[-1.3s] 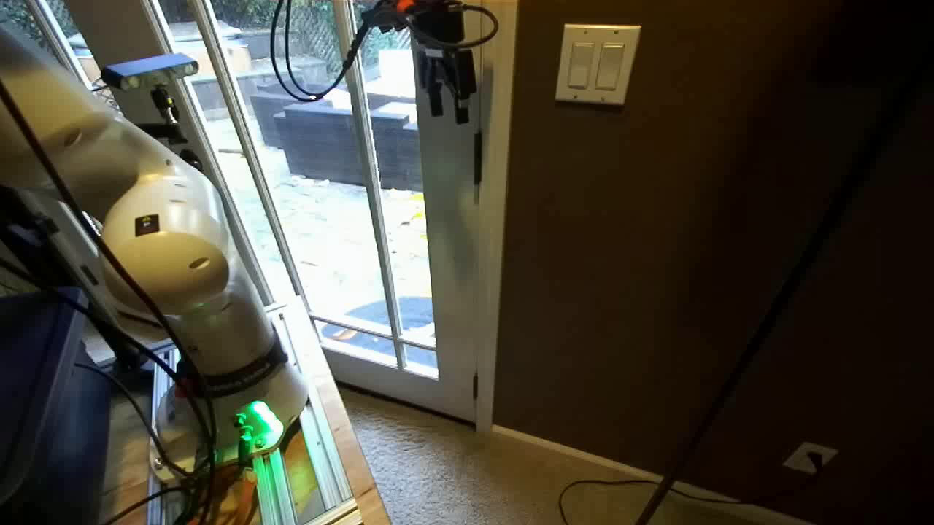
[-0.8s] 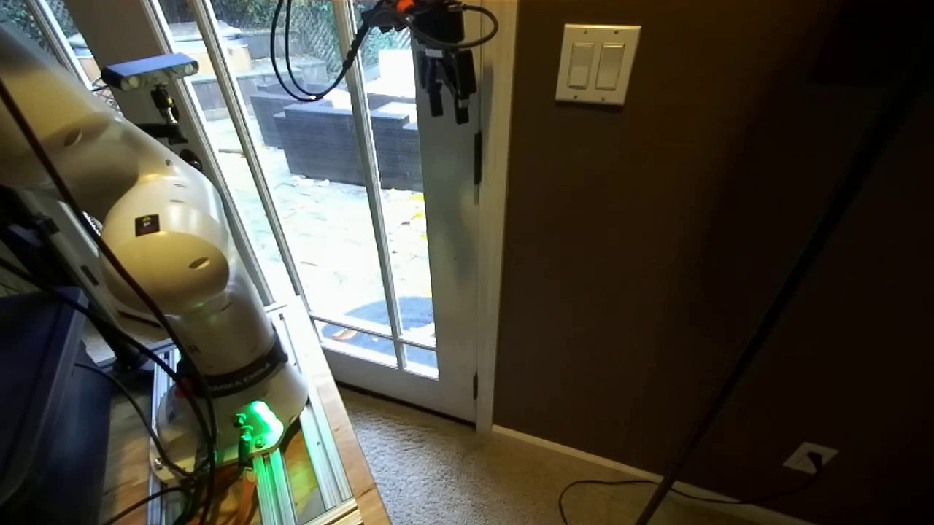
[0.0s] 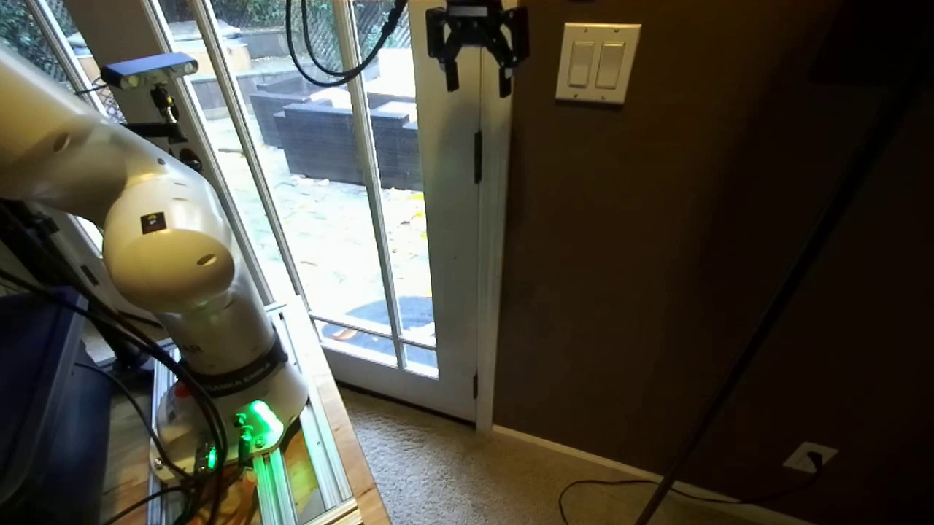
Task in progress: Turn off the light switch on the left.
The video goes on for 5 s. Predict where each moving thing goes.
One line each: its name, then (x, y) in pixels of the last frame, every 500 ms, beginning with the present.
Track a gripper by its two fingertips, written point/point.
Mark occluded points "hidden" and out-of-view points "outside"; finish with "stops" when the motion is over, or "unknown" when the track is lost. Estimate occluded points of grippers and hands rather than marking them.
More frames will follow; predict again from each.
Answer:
gripper: (504, 97)/(456, 92) (537, 60)/(505, 59) (533, 62)/(532, 62) (566, 62)/(565, 62) (574, 78)/(573, 78) (579, 77)/(578, 77) (579, 61)/(578, 61) (581, 64)/(580, 64) (591, 88)/(576, 86) (545, 98)/(511, 82) (544, 94)/(506, 76)

